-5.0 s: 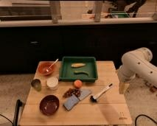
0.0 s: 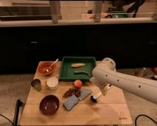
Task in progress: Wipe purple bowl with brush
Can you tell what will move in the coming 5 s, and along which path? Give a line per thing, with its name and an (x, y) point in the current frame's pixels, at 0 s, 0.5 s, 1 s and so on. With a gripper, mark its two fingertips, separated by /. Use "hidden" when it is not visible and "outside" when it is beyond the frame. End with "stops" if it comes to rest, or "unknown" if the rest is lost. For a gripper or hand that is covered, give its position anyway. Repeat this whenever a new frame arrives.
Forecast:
robot's right gripper: (104, 93)/(91, 80) (104, 92)/(90, 81) (104, 92)/(90, 81) (107, 93)/(94, 82) (109, 94)/(98, 82) (110, 95)/(99, 83) (110, 97)/(99, 85) (110, 97)/(98, 85) (109, 96)/(98, 86) (109, 96)/(97, 87) (105, 93)/(101, 90)

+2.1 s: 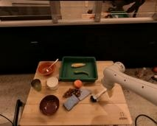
robot's right gripper: (109, 95)/(98, 82) (110, 96)/(99, 83) (110, 97)/(99, 85) (110, 97)/(98, 85) (110, 96)/(97, 86) (108, 95)/(98, 87) (104, 92)/(101, 90) (105, 91)/(103, 90) (105, 92)/(101, 89) (109, 94)/(97, 86) (109, 94)/(96, 85)

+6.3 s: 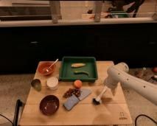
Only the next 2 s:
robot's right gripper: (113, 94)/(99, 85) (110, 94)/(99, 87) (106, 92)/(103, 91) (105, 91)/(104, 90) (108, 88)/(107, 88)

